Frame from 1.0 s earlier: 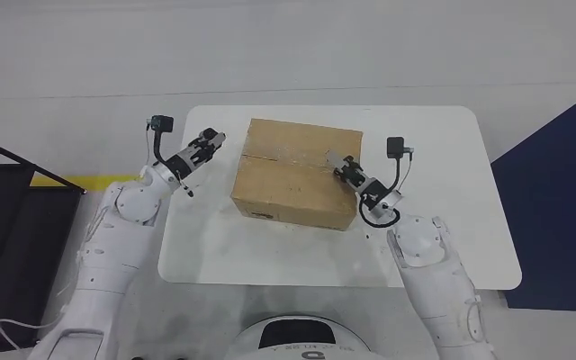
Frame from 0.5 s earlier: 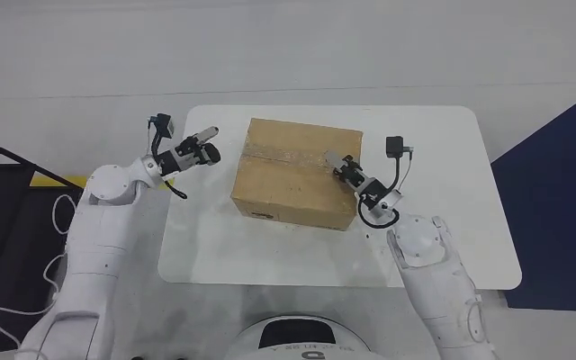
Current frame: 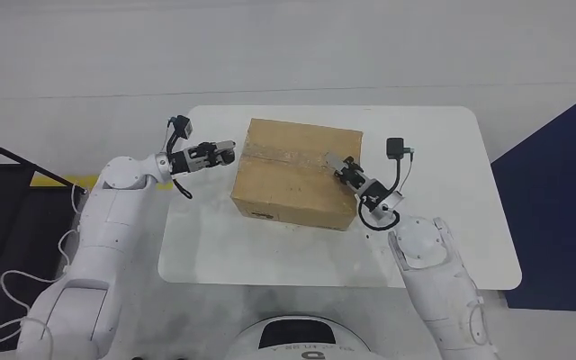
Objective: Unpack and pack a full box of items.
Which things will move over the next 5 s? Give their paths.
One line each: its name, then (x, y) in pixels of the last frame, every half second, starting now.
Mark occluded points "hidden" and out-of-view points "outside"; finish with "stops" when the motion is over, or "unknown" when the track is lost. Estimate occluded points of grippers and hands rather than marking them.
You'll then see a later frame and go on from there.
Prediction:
robot's left gripper: (228, 148) (230, 142) (228, 146) (230, 152) (234, 154) (238, 156) stops
robot's right gripper: (336, 160) (335, 158) (335, 157) (335, 157) (335, 157) (357, 161) (349, 162) (331, 159) (314, 159) (304, 153) (295, 150)

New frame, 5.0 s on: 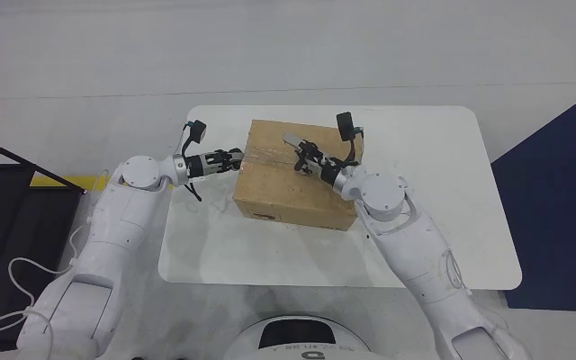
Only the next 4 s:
robot's left gripper: (239, 157) (239, 157) (239, 157) (239, 157) (239, 157) (239, 157) (239, 157) (240, 157) (223, 148)
robot's right gripper: (295, 150) (298, 147) (272, 147) (249, 144) (254, 143) (299, 148) (334, 148) (370, 154) (380, 146)

